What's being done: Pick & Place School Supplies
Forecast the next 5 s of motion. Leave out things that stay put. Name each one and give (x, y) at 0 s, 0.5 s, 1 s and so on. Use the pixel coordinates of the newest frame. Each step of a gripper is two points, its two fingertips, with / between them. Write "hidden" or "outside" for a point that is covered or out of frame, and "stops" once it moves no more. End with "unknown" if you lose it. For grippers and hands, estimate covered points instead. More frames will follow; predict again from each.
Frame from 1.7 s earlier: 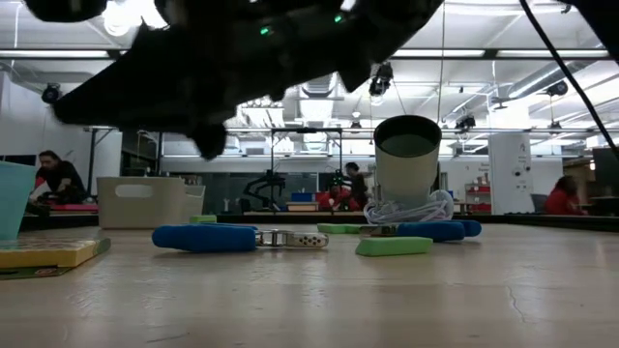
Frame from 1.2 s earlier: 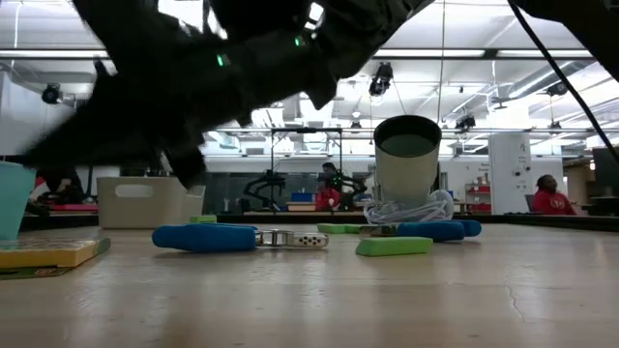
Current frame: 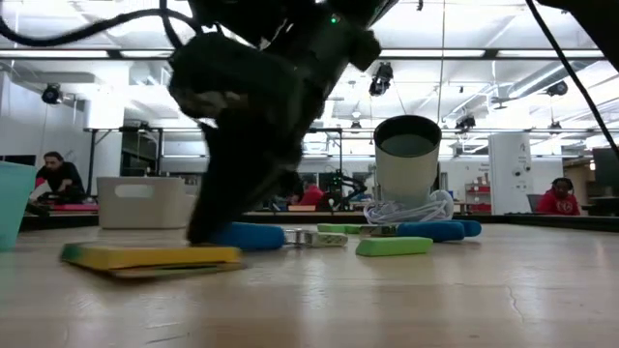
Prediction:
yellow and green crayon box: (153, 259) (222, 262) (292, 266) (292, 266) (292, 266) (292, 266) (299, 266) (313, 264) stops
blue-handled metal tool: (265, 237) (276, 235) (286, 234) (286, 234) (286, 234) (286, 234) (286, 234) (300, 233) (309, 233) stops
robot's left gripper: outside outside outside (126, 21)/(129, 9) (145, 106)/(152, 92) (175, 161)/(179, 143) (179, 267)/(186, 257) (217, 261)/(224, 255) (230, 244)/(238, 239) (225, 227)/(234, 218) (192, 249)/(204, 236)
robot's right gripper: (208, 247)/(208, 247) (294, 249)/(294, 249) (315, 214)/(315, 214) (290, 83)/(290, 83) (340, 36)/(340, 37) (363, 102)/(363, 102) (355, 89)/(355, 89) (367, 93)/(367, 93) (373, 145)/(373, 145) (342, 201)/(342, 201) (333, 197)/(333, 198)

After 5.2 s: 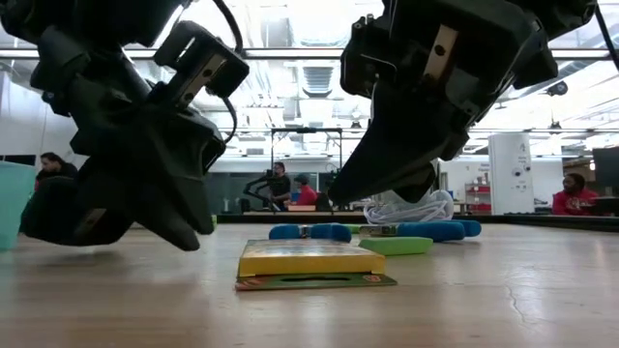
robot's left gripper: (196, 245)/(209, 231) (201, 242)/(228, 208) (226, 233)/(257, 198) (227, 233)/(258, 199) (230, 233)/(260, 199) (231, 233)/(261, 199) (233, 233)/(262, 200) (232, 234)/(262, 200) (233, 234)/(262, 200) (232, 234)/(264, 200) (225, 245)/(256, 215)
robot's right gripper: (333, 197)/(333, 197) (334, 198)/(334, 198) (350, 219)/(350, 219) (350, 220)/(350, 221) (349, 213)/(349, 213) (349, 199)/(349, 199) (321, 234)/(321, 234) (335, 214)/(335, 214) (354, 248)/(354, 248) (358, 255)/(358, 255) (359, 256)/(359, 256)

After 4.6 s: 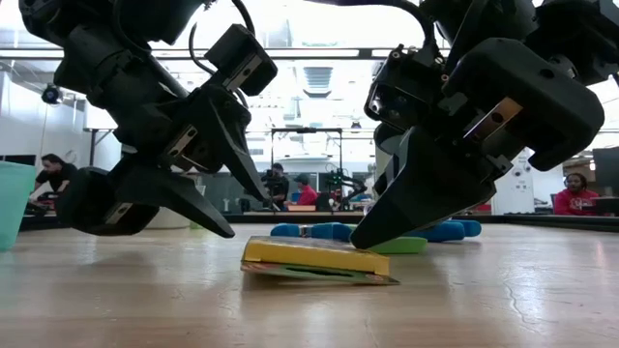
yellow and green crayon box: (315, 259) (316, 257) (316, 254) (317, 252) (318, 250) (319, 249) (315, 251) (311, 253) (308, 254) (311, 231) (315, 207)
robot's left gripper: (233, 234)/(264, 200) (226, 245)/(258, 214) (237, 240)/(267, 210) (241, 238)/(269, 209) (241, 233)/(270, 203) (242, 233)/(268, 204) (267, 257)/(295, 226) (258, 261)/(285, 232) (265, 252)/(276, 240) (269, 246)/(279, 234) (277, 235)/(286, 224)
robot's right gripper: (358, 255)/(358, 255) (359, 257)/(359, 257) (361, 258)/(361, 258) (361, 258)/(361, 258) (361, 258)/(361, 258) (361, 258)/(361, 258) (361, 258)/(361, 258) (352, 250)/(352, 250) (350, 203)/(350, 203) (363, 110)/(363, 110) (364, 79)/(364, 79)

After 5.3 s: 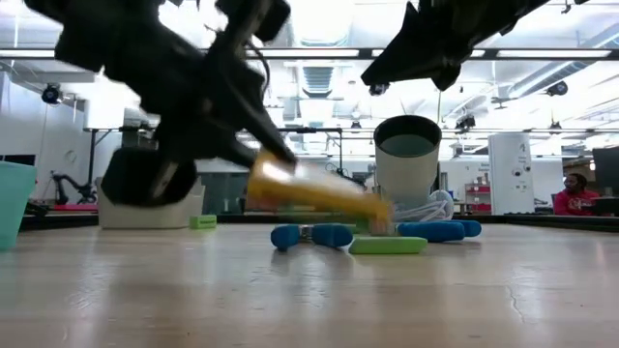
yellow and green crayon box: (317, 193) (163, 76) hidden hidden hidden hidden hidden hidden hidden hidden hidden
robot's left gripper: (284, 175)/(292, 164) (187, 42)/(193, 31) outside/(10, 14) outside outside outside outside outside (177, 55)/(194, 31) (220, 58)/(234, 43) (233, 94)/(242, 85)
robot's right gripper: (364, 82)/(364, 82) (368, 87)/(368, 87) (374, 98)/(374, 98) (379, 109)/(379, 109) (380, 111)/(380, 111) (380, 127)/(380, 127) (379, 127)/(379, 127) (380, 130)/(380, 130) (381, 131)/(381, 131) (374, 105)/(374, 105) (387, 14)/(387, 14)

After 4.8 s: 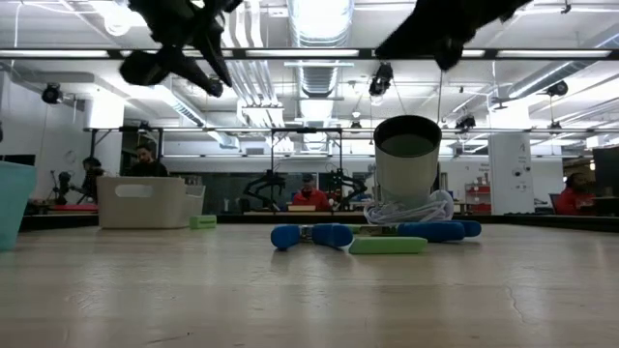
robot's left gripper: (219, 93)/(230, 84) (239, 86)/(246, 79) (250, 80)/(256, 73) (265, 75)/(270, 69) (263, 84)/(270, 76) (265, 81)/(273, 72) (268, 78)/(273, 70) (268, 78)/(273, 70) (261, 90)/(269, 81) (250, 83)/(261, 73) (247, 55)/(259, 41)
robot's right gripper: (377, 54)/(377, 54) outside outside outside (463, 4)/(463, 5) (457, 16)/(457, 16) (453, 24)/(453, 24) stops

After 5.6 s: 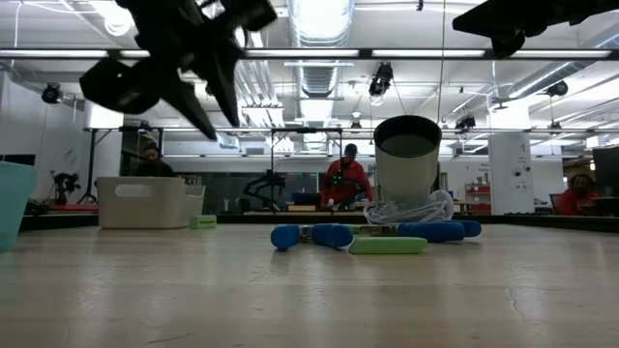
blue-handled metal tool: (310, 235) (310, 235) (310, 235) (307, 235) (302, 232) (308, 207) (294, 138) (223, 94) (181, 90) (161, 108) (160, 132)
robot's left gripper: (216, 137)/(236, 126) (258, 196)/(293, 182) (262, 225)/(297, 213) (263, 249)/(300, 239) (269, 248)/(277, 246) (282, 223)/(291, 221) (274, 151)/(281, 149) (206, 97)/(212, 96) (152, 86)/(158, 86) (143, 104)/(148, 105) (137, 147)/(142, 147)

